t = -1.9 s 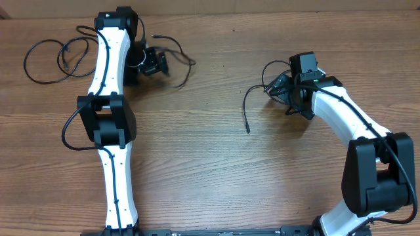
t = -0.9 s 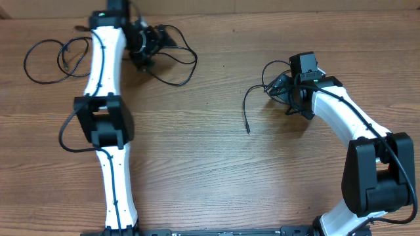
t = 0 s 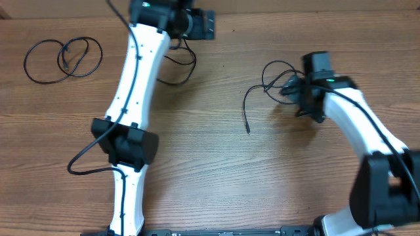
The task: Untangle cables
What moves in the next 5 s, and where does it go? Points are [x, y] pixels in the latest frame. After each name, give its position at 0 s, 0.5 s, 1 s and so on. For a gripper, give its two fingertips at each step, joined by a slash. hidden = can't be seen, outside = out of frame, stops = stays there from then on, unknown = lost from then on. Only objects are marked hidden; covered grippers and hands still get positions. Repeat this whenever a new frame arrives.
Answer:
robot's left gripper: [187, 31]/[219, 31] [251, 40]/[272, 62] [281, 61]/[295, 85] [282, 67]/[293, 86] [277, 64]/[289, 81] [277, 72]/[287, 86] [276, 71]/[290, 92] [277, 75]/[291, 96] [281, 78]/[294, 101] [284, 75]/[297, 98] [282, 78]/[295, 101]
robot's right gripper: [293, 90]/[317, 110] [355, 96]/[372, 126] stops

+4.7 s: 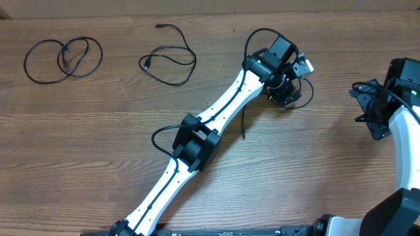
thin black cable: [277, 96] [277, 96] [279, 100] [268, 97] [243, 74] [210, 94] [214, 104] [215, 109] [216, 108] [218, 103] [219, 101]
robot's left gripper: [284, 75]/[297, 99] [284, 80]/[293, 97] [286, 91]/[287, 91] [273, 71]/[273, 71] [214, 27]/[214, 27] [228, 73]/[229, 73] [216, 93]/[217, 93] [202, 120]/[202, 120] [195, 122]/[213, 115] [192, 120]/[217, 109] [190, 120]/[217, 112]

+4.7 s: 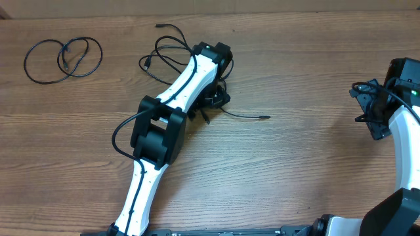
thin black cable: [219, 101] [219, 101] [219, 101] [219, 101] [206, 104] [139, 114] [72, 125] [40, 133] [51, 139] stops
robot's left gripper: [192, 119]/[216, 108] [189, 110]/[215, 99] [196, 109]/[220, 95] [198, 111]/[209, 104] [199, 113]/[199, 113] [146, 64]/[146, 64] [41, 110]/[41, 109] [36, 135]/[37, 126] [56, 145]/[65, 113] [76, 136]/[87, 105] [88, 130]/[103, 101]

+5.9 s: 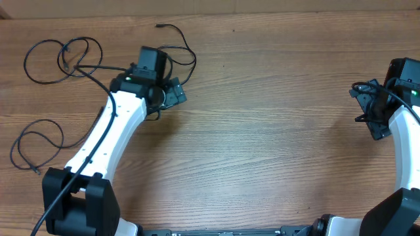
robot's left gripper: [147, 107]/[176, 95] [127, 103]/[161, 87] [115, 113]/[148, 94] [109, 115]/[143, 96] stops
robot's right gripper: [358, 97]/[375, 127] [358, 97]/[375, 127] [358, 97]/[375, 127] [358, 97]/[375, 127] [358, 97]/[375, 127] [352, 84]/[371, 115] [356, 83]/[378, 111] [318, 113]/[352, 115] [305, 127]/[337, 124] [303, 129]/[336, 126] [300, 132]/[333, 130]

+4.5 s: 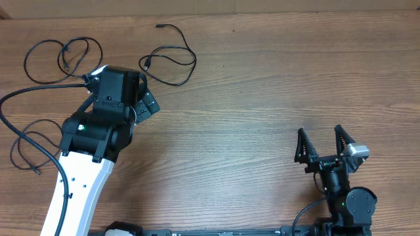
robot's left gripper: [110, 116]/[143, 97] [110, 116]/[143, 97] [110, 116]/[143, 97] [110, 116]/[143, 97] [110, 116]/[143, 97] [109, 122]/[143, 103] [82, 140]/[121, 120] [91, 157]/[124, 142] [106, 143]/[136, 134] [116, 138]/[150, 138] [114, 138]/[148, 138]

